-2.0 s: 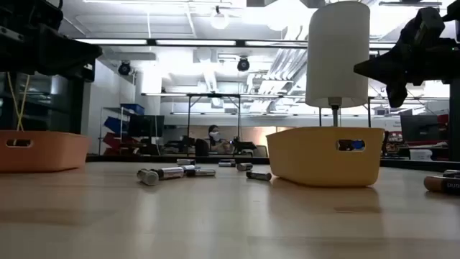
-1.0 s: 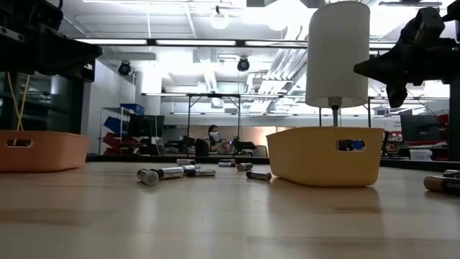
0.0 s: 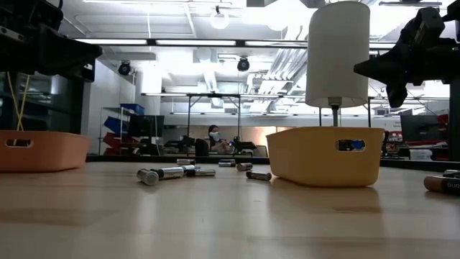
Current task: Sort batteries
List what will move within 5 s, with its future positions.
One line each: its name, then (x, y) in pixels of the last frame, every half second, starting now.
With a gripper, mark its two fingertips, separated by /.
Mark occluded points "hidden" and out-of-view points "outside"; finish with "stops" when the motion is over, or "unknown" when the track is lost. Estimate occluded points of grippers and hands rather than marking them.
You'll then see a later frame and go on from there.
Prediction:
robot's right gripper: (354, 70)/(354, 70) (354, 69)/(354, 70) (362, 39)/(362, 39) (381, 45)/(381, 45) outside (453, 148)/outside (443, 168)/outside (451, 185)/outside (448, 184)/(459, 183) (435, 179)/(455, 176) outside

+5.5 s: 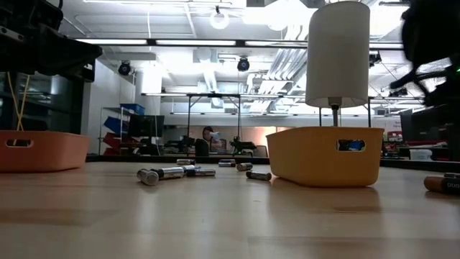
black and silver battery: hidden hidden (408, 114) (321, 104) hidden hidden hidden hidden hidden hidden hidden
dark battery: (456, 177) (456, 177) (456, 177) (456, 177) (456, 177) (456, 177) (377, 124) hidden hidden hidden hidden
robot's right gripper: outside outside (394, 112)/(396, 113) (311, 104)/(321, 110) (394, 111)/(425, 116) (438, 181)/outside (391, 136)/(392, 136) (309, 107)/(317, 112) (424, 88)/(437, 101) outside (449, 181)/(455, 177)

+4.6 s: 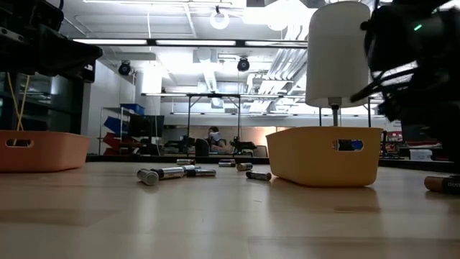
dark battery: hidden (459, 180) (448, 180) (439, 181) (353, 123) hidden hidden hidden hidden hidden hidden
copper and black Duracell battery: (447, 185) (447, 185) (447, 185) (447, 185) (447, 185) (447, 185) (447, 185) hidden hidden (332, 85) hidden
robot's right gripper: outside (422, 166)/(430, 165) (453, 171)/outside (459, 202)/outside (350, 126)/(351, 126) (314, 126)/(325, 131) (430, 92)/(455, 100) (434, 164)/outside (439, 187)/(445, 186) (345, 90)/(348, 91) (321, 87)/(338, 96)

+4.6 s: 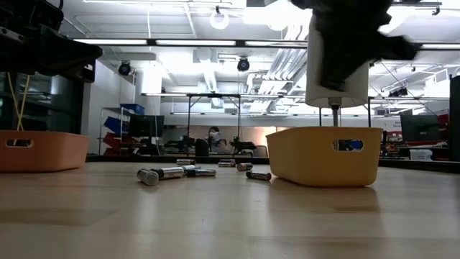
dark battery: hidden hidden hidden hidden (395, 134) (313, 101) hidden hidden hidden hidden hidden
slim metallic battery: hidden hidden hidden hidden hidden hidden (449, 180) (437, 178) (433, 177) hidden hidden
robot's right gripper: (320, 85)/(326, 89) (344, 75)/(360, 86) outside outside (397, 120)/(398, 120) (310, 108)/(324, 116) (445, 131)/(438, 133) (448, 188)/(443, 185) (382, 139)/(382, 139) (310, 112)/(317, 118) (430, 119)/(446, 114)

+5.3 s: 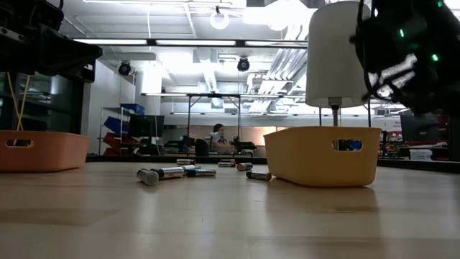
yellow plastic basket: (323, 156) (323, 156) (323, 156) (350, 156) (356, 156) (356, 156) (356, 156) (352, 156) (346, 156) stops
robot's right gripper: outside outside outside outside (446, 145)/(451, 138) (451, 126)/(458, 117) outside outside outside outside outside

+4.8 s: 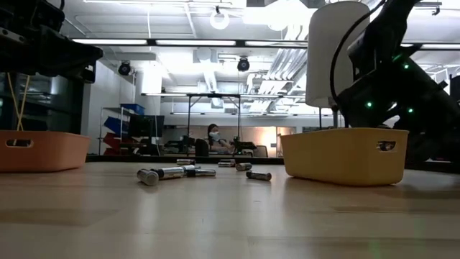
robot's right gripper: outside outside outside outside outside outside (439, 158)/outside outside outside outside outside

